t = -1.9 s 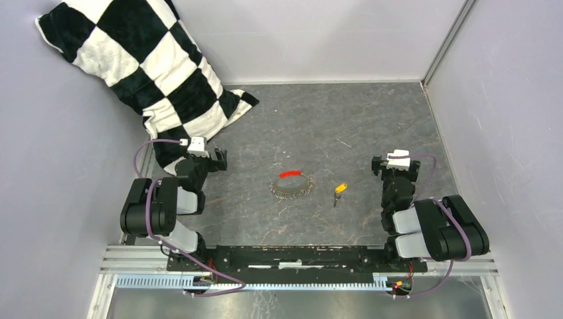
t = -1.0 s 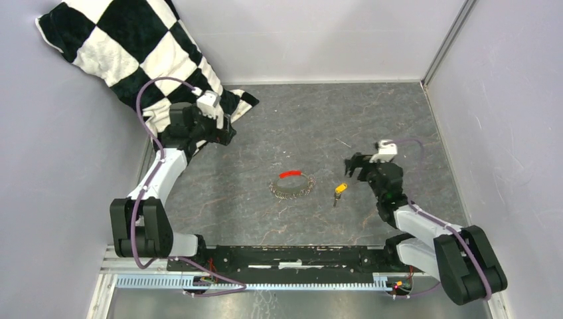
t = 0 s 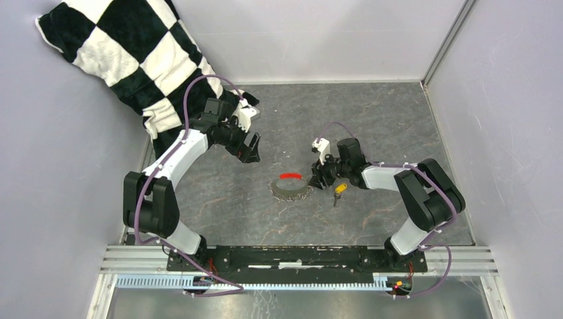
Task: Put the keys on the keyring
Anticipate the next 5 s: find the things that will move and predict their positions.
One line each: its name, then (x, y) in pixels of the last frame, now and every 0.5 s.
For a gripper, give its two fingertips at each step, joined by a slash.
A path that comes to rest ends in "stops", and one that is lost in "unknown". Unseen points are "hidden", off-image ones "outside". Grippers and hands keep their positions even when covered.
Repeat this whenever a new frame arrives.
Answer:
large metal keyring with red grip: (291, 187) (291, 188) (290, 188) (290, 188) (288, 189) (285, 187) (270, 181) (273, 196) (275, 194) (267, 188) (263, 194)
robot's left gripper: (245, 147)/(259, 159) (246, 148)/(260, 160) (247, 149)/(261, 161) (247, 149)/(261, 162) (248, 149)/(261, 162) (256, 151)/(265, 166) (263, 161)/(266, 179) (264, 168)/(265, 185) (266, 180)/(266, 183) (266, 185)/(266, 185) (264, 186)/(264, 186)
robot's right gripper: (308, 183)/(314, 175) (310, 183)/(313, 178) (307, 182)/(311, 174) (306, 185)/(308, 181) (309, 185)/(309, 185) (295, 174)/(295, 174) (279, 170)/(279, 170) (273, 181)/(273, 181) (271, 181)/(271, 181) (270, 184)/(270, 184) (270, 185)/(275, 174)

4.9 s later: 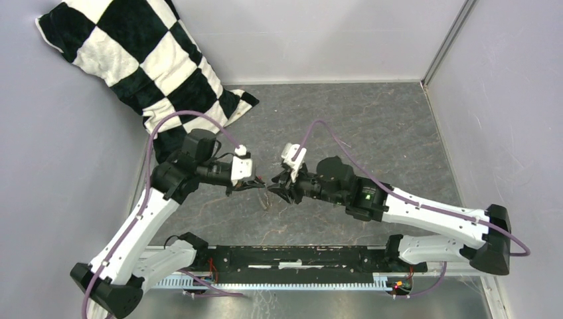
large metal keyring with red grip: (262, 194) (268, 196) (273, 193) (278, 178) (279, 177) (280, 185) (277, 190) (278, 187) (275, 191) (274, 189) (272, 195)
robot's left gripper: (265, 185)/(265, 185) (266, 183)/(266, 183) (268, 183)/(268, 183) (274, 174)/(274, 174) (275, 173)/(275, 173) (276, 172)/(276, 172) (273, 172)/(272, 183) (272, 179)/(271, 182) (272, 177)/(271, 184) (271, 183)/(271, 183) (270, 185)/(270, 185)
robot's right gripper: (269, 186)/(272, 179) (285, 187)/(288, 171) (281, 188)/(282, 177) (283, 178)/(283, 171) (281, 175)/(281, 169) (279, 173)/(279, 173) (278, 172)/(278, 172) (279, 179)/(279, 179) (275, 183)/(275, 183) (273, 182)/(273, 182) (273, 184)/(273, 176)

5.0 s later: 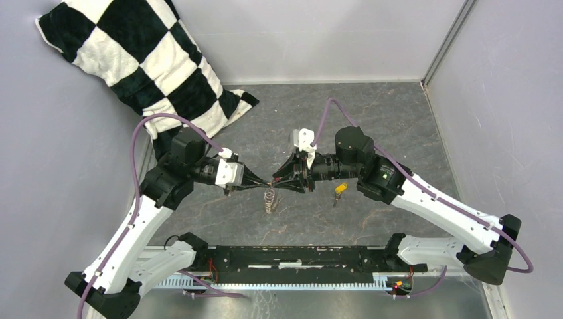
key with yellow tag: (339, 193) (339, 193) (339, 193) (339, 193) (339, 193) (339, 193) (339, 193) (338, 193) (337, 194) (320, 178) (300, 181)
robot's right gripper: (273, 183)/(273, 175) (280, 183)/(283, 164) (302, 153)/(317, 135) (340, 160)/(363, 158) (335, 188)/(354, 186) (336, 191)/(344, 189) (336, 193)/(342, 192) (338, 193)/(341, 192) (339, 191)/(339, 191) (321, 180)/(321, 180) (302, 178)/(302, 178)

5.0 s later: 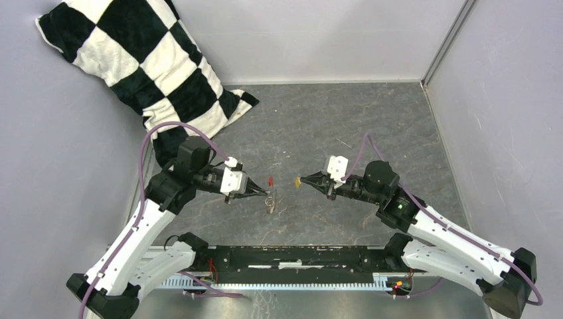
key with yellow tag: (298, 182) (289, 188) (283, 189) (280, 191) (280, 190) (282, 190) stops
robot's left gripper: (268, 194)/(268, 194) (270, 194)/(270, 194) (271, 192)/(271, 192) (273, 192)/(273, 192) (274, 190)/(274, 190) (275, 188)/(275, 188) stops
robot's right gripper: (301, 178)/(301, 178) (291, 182)/(291, 182) (284, 187)/(284, 187) (283, 184)/(283, 184) stops

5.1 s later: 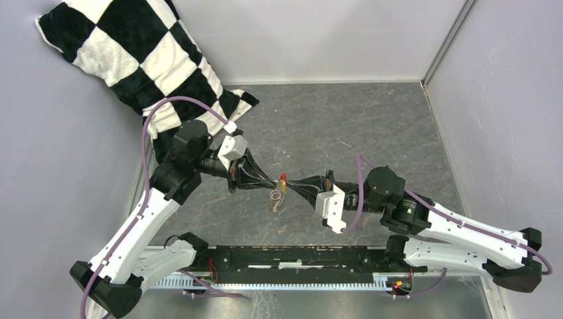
key with yellow tag: (283, 187) (280, 185) (279, 185) (292, 223) (307, 233) (314, 251) (314, 252) (314, 252) (314, 252) (314, 250) (313, 246)
robot's right gripper: (286, 182)/(286, 182) (281, 183)/(281, 183) (282, 180)/(282, 180) (289, 173)/(289, 173) (292, 189)/(294, 180) (308, 233)/(315, 214) (312, 253)/(319, 238) (311, 245)/(317, 235) (310, 246)/(315, 239) (313, 244)/(314, 242) (311, 230)/(311, 230)

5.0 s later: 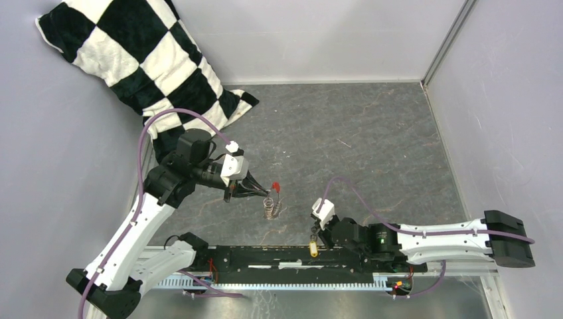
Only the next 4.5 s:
robot's left gripper: (268, 194)/(268, 194) (267, 194)/(267, 194) (267, 194)/(267, 194) (266, 197)/(266, 197) (264, 202)/(264, 202) stops
robot's right gripper: (312, 229)/(312, 229) (312, 245)/(316, 238) (312, 240)/(314, 237) (315, 225)/(315, 225) (308, 219)/(308, 219) (305, 229)/(311, 218) (311, 247)/(316, 239) (311, 242)/(316, 237) (310, 238)/(313, 234) (310, 232)/(310, 232)

